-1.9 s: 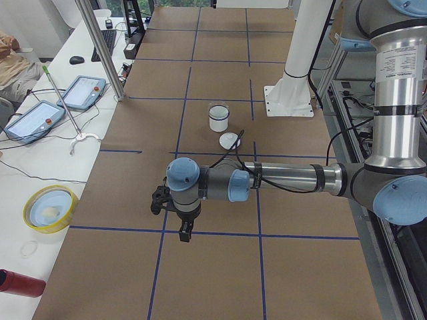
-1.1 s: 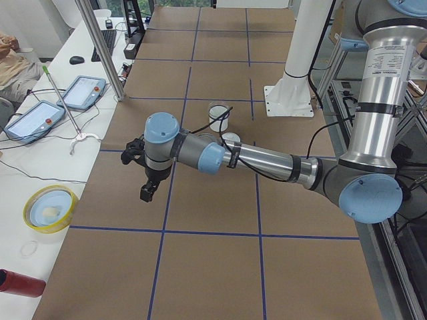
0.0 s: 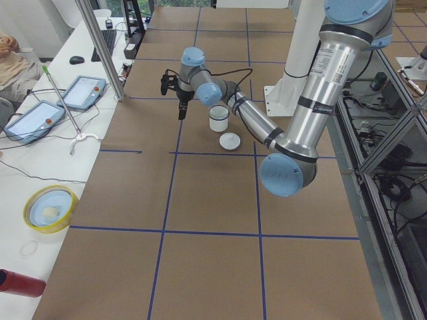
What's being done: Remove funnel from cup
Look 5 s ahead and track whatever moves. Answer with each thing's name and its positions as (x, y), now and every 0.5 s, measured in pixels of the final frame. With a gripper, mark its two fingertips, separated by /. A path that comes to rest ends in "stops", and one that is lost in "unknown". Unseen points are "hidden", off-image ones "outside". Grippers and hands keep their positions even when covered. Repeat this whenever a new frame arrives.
clear glass funnel: (219, 109) (219, 109) (219, 109) (219, 109) (216, 106) (209, 98) (202, 90) (191, 92) (172, 110) (155, 127) (155, 130)
robot's left gripper: (181, 120)/(183, 105) (206, 104)/(205, 91) (215, 107)/(213, 95) (217, 108)/(215, 97) (218, 106)/(217, 100) (218, 101)/(218, 100) (213, 84)/(213, 84) (181, 76)/(181, 76) (157, 98)/(157, 97) (151, 118)/(151, 117) (152, 123)/(150, 121)

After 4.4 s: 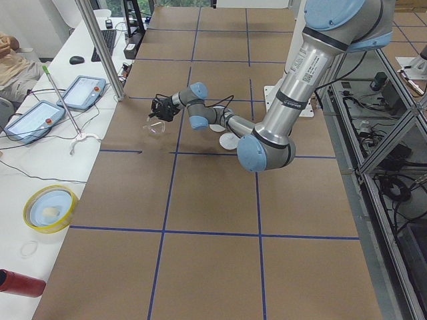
robot's left gripper: (151, 117)/(151, 116) (152, 123)/(150, 121) (155, 121)/(150, 114) (171, 111)/(164, 94) (199, 121)/(196, 104) (222, 138)/(221, 123) (224, 141)/(223, 128) (228, 141)/(228, 129) (230, 141)/(229, 131) stops

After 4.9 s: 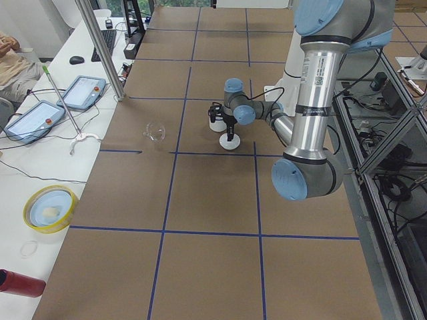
round white lid: (230, 141) (230, 141) (227, 132) (223, 117) (219, 103) (218, 104) (218, 108) (218, 110) stops
robot's left gripper: (230, 141)/(230, 133) (231, 141)/(230, 135) (231, 136)/(230, 131) (231, 115)/(231, 110) (222, 98)/(222, 94) (213, 105)/(213, 101) (216, 108)/(215, 103) (218, 108)/(218, 104) stops

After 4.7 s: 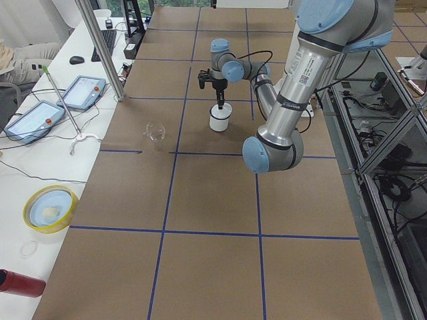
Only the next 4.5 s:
robot's left gripper: (221, 109)/(220, 105) (220, 109)/(220, 105) (221, 109)/(220, 103) (214, 107)/(213, 95) (190, 117)/(194, 104) (174, 163)/(184, 146) (188, 220)/(196, 198) (192, 229)/(198, 205) stops

